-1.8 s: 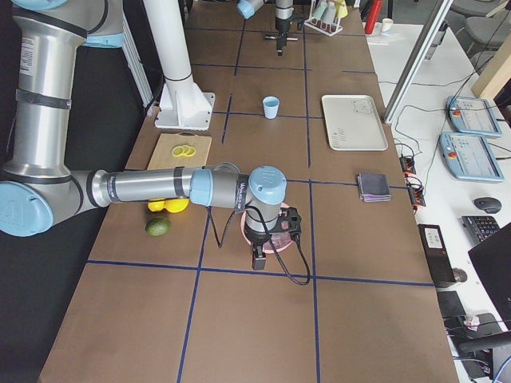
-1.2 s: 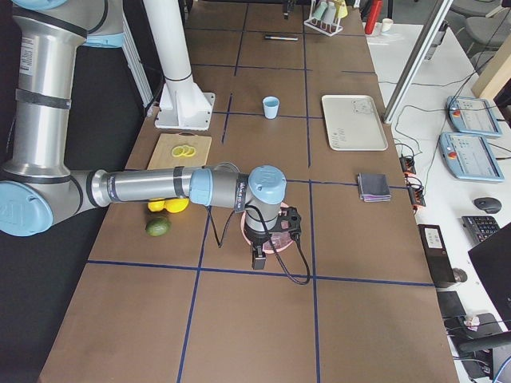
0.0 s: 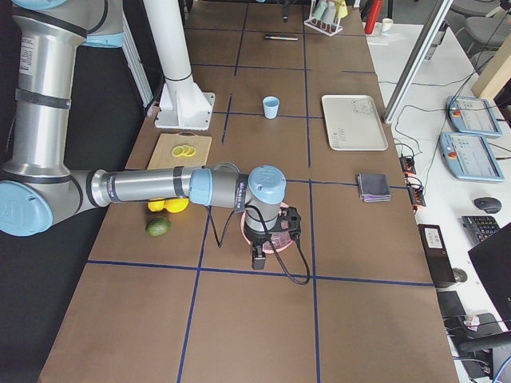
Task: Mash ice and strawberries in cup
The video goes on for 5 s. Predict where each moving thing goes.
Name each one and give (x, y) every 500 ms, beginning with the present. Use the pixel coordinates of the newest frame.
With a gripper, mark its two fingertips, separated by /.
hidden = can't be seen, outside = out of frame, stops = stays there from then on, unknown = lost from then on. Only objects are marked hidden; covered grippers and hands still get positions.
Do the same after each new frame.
steel muddler with black tip: (281, 37) (281, 37) (281, 37) (281, 37) (282, 37) (293, 36) (304, 35) (303, 42) (296, 54) (289, 64) (283, 65)
robot's left gripper: (288, 17)/(286, 24) (289, 28)/(287, 35) (289, 35)/(287, 42) (289, 37)/(287, 43) (289, 40)/(288, 42) (297, 37)/(296, 39) (316, 35)/(314, 37) (316, 47)/(313, 48) (311, 52)/(307, 52) (296, 60)/(291, 61) (289, 60)/(283, 61)

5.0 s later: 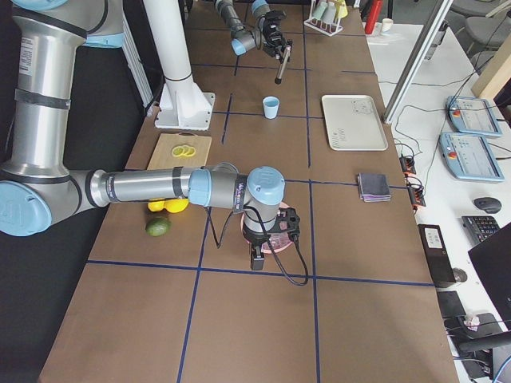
steel muddler with black tip: (283, 65) (280, 72) (277, 80) (275, 84) (276, 81) (277, 77) (282, 70) (287, 62) (293, 54) (294, 44) (292, 34)
robot's left gripper: (289, 60)/(283, 61) (284, 66)/(278, 68) (282, 73)/(277, 75) (280, 81)/(274, 83) (277, 85)/(272, 87) (281, 75)/(276, 77) (291, 65)/(285, 67) (298, 61)/(293, 64) (304, 53)/(300, 57) (305, 40)/(302, 43) (308, 23)/(306, 26)

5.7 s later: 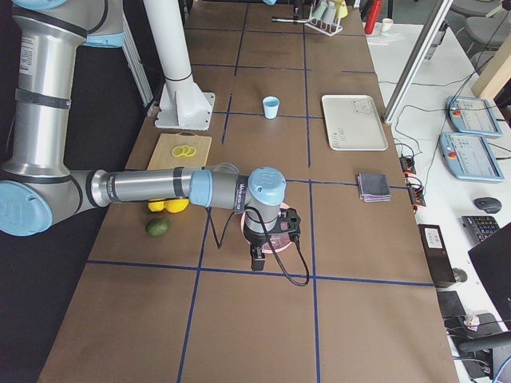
steel muddler with black tip: (290, 20) (289, 25) (287, 30) (285, 32) (282, 34) stops
robot's left gripper: (296, 21)/(296, 24) (295, 27)/(295, 30) (292, 33)/(292, 35) (288, 35)/(288, 37) (287, 33)/(286, 38) (287, 31)/(285, 38) (291, 10)/(288, 17) outside stops

